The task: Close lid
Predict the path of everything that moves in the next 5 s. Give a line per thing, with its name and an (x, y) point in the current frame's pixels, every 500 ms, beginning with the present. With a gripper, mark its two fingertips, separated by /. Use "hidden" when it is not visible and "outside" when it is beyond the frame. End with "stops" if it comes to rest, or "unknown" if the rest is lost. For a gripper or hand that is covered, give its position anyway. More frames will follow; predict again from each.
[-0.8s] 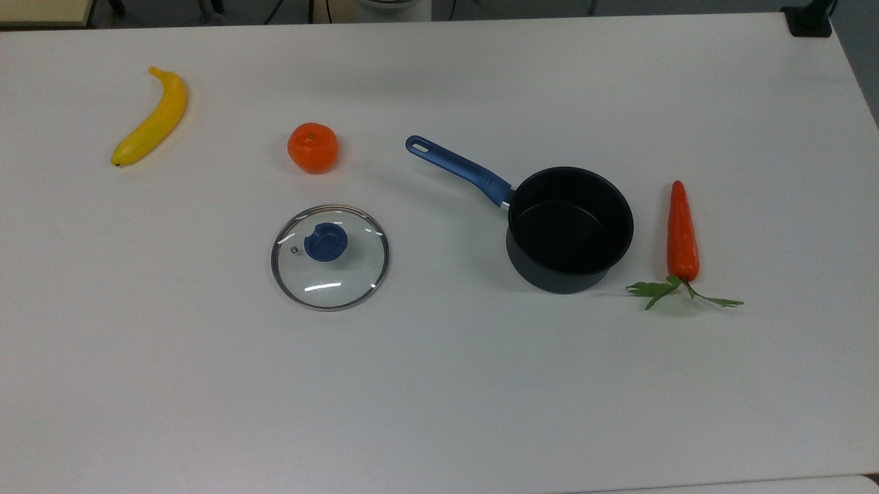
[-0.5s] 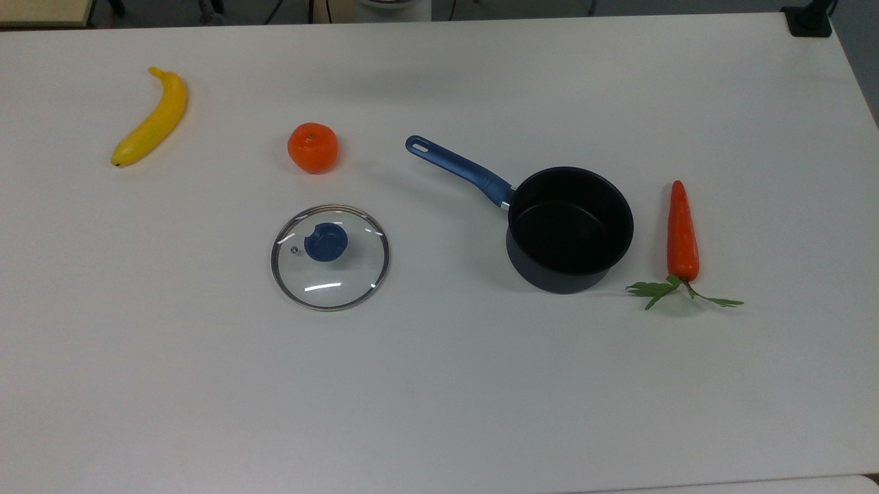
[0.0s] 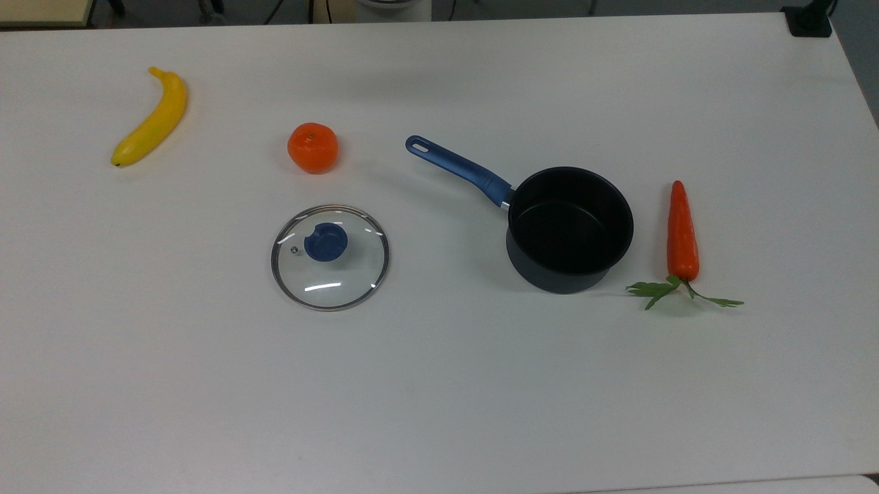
glass lid with blue knob: (330, 257) (330, 257) (330, 257) (330, 257) (330, 257) (330, 257) (330, 257) (327, 257) (322, 251) (382, 221) (515, 202)
black two-finger gripper: outside (240, 73)/(313, 91) (264, 121)/(332, 143) (283, 185)/(344, 210) (285, 216)/(341, 243) (292, 229)/(344, 258) (300, 233)/(350, 262) (306, 237)/(341, 260) (301, 231)/(335, 255) (359, 195)/(402, 219) (493, 175)/(538, 192)

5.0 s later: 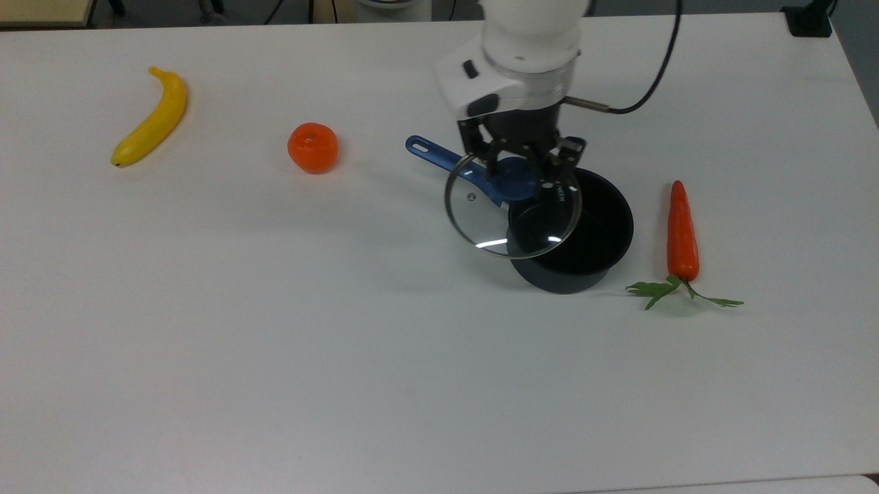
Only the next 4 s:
glass lid with blue knob: (514, 202) (538, 208) (560, 216) (565, 222) (575, 219) stops
black two-finger gripper: (492, 174)/(537, 192) (519, 184)/(565, 200) (544, 194)/(589, 210) (547, 200)/(592, 215) (559, 198)/(604, 214) (555, 193)/(619, 213) (486, 162)/(566, 187) outside outside

